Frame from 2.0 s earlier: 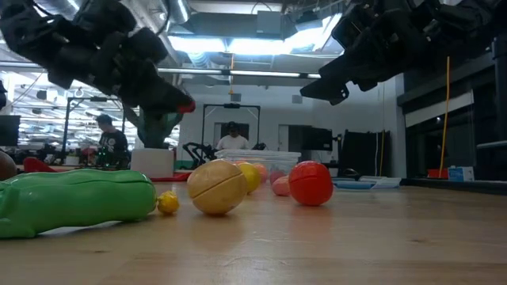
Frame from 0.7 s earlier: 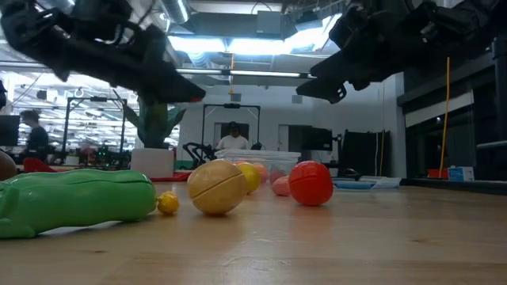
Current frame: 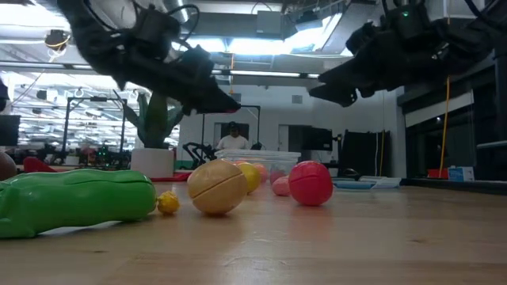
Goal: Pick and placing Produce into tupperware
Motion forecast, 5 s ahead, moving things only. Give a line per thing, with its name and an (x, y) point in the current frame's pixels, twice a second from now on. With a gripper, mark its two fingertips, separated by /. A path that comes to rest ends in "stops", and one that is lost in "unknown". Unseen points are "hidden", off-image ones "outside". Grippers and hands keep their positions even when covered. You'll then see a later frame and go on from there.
small red toy strawberry: (232, 107) (256, 113) (255, 116) (253, 117) (253, 152) hidden hidden hidden hidden hidden hidden
robot's left gripper: (236, 109)/(239, 107) (258, 116)/(261, 114) (258, 121)/(260, 120) (257, 120)/(259, 118) (249, 148)/(251, 148) (237, 158)/(240, 158) (237, 153)/(242, 155) (247, 116)/(251, 116) (244, 90)/(246, 87) (215, 61)/(210, 54) (190, 61)/(180, 52)
robot's right gripper: (319, 79)/(309, 94) (321, 84)/(311, 98) (321, 84)/(311, 97) (321, 85)/(311, 98) (323, 91)/(313, 104) (323, 91)/(313, 104) (323, 92)/(313, 105) (323, 92)/(313, 105) (324, 90)/(313, 104) (336, 79)/(316, 95) (337, 81)/(317, 96)

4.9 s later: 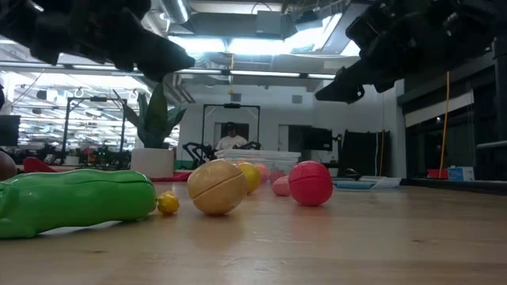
small pink toy fruit: (284, 186) (284, 186) (284, 186) (284, 186) (284, 186) (284, 186) (284, 186) (284, 186) (283, 186) (283, 185) (279, 171)
robot's left gripper: (193, 61)/(184, 52) (177, 79)/(166, 71) stops
robot's right gripper: (336, 81)/(316, 97) (331, 77)/(314, 92) (310, 142)/(299, 146) (298, 163)/(291, 165) (292, 172)/(286, 175) (295, 170)/(285, 172) (286, 170)/(278, 170) (285, 195)/(278, 192) (285, 196)/(279, 193) (283, 195)/(280, 194) (275, 177)/(274, 178)

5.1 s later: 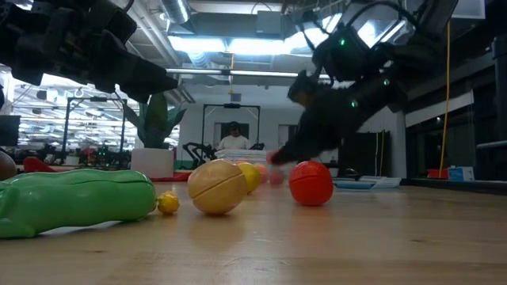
small pink toy fruit: (276, 158) (288, 85) (314, 71) (326, 69) (325, 84) (310, 88) (288, 93) (276, 101) (273, 108) (272, 115) (273, 133)
robot's right gripper: (273, 161)/(272, 162) (284, 89)/(282, 91) (309, 71)/(307, 74) (318, 68)/(316, 71) (315, 86)/(316, 88) (306, 85)/(308, 87) (280, 99)/(282, 100) (259, 97)/(262, 98) (264, 115)/(266, 116) (265, 113)/(267, 114) (267, 139)/(269, 140)

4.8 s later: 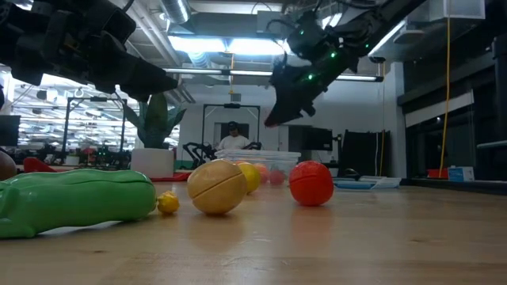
small pink toy fruit: (272, 121) (274, 150) (275, 162) (276, 173) stops
robot's left gripper: (176, 83)/(165, 75) (176, 83)/(165, 75) (176, 83)/(165, 75) (176, 83)/(165, 75) (176, 83)/(165, 75) (176, 83)/(165, 75) (177, 83)/(165, 75) (182, 89)/(170, 78) (170, 95)/(155, 84) (137, 67)/(122, 45) (70, 31)/outside
robot's right gripper: (266, 125)/(268, 127) (269, 152)/(271, 153) (267, 155)/(270, 155) (267, 153)/(273, 153) (263, 134)/(269, 136) (270, 112)/(274, 114) (294, 102)/(294, 105) (300, 107)/(300, 110) stops

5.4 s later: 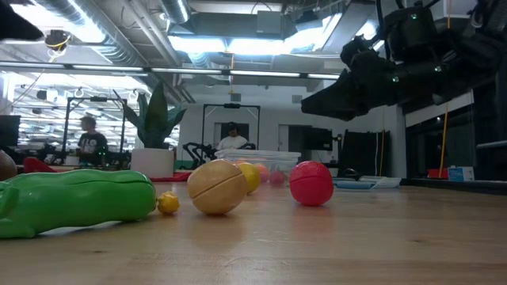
robot's left gripper: (37, 34)/outside outside outside outside outside outside outside outside outside outside outside

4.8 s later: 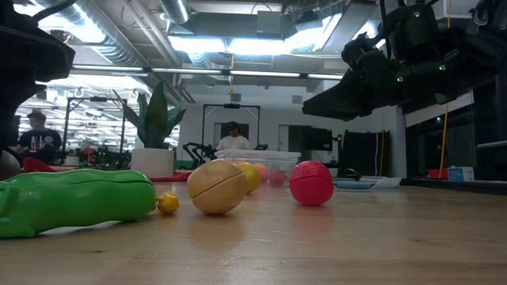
round brown toy fruit: (3, 170) (2, 170) (2, 170) (2, 167) (15, 156) (75, 55) (106, 9) (162, 43) (198, 57) (213, 74) (216, 90)
robot's left gripper: outside outside outside outside outside/(13, 179) (92, 84)/(101, 64) (128, 16)/outside (185, 68)/(181, 40) (223, 73)/(221, 51) (228, 82)/(230, 68) (223, 97)/(234, 90)
robot's right gripper: (303, 106)/(302, 111) (304, 108)/(302, 113) (304, 108)/(302, 113) (305, 113)/(303, 117) (305, 113)/(303, 117) (305, 113)/(304, 118) (305, 113)/(304, 118) (307, 113)/(304, 118) (307, 114)/(304, 119) (310, 120)/(306, 124) (308, 121)/(306, 124)

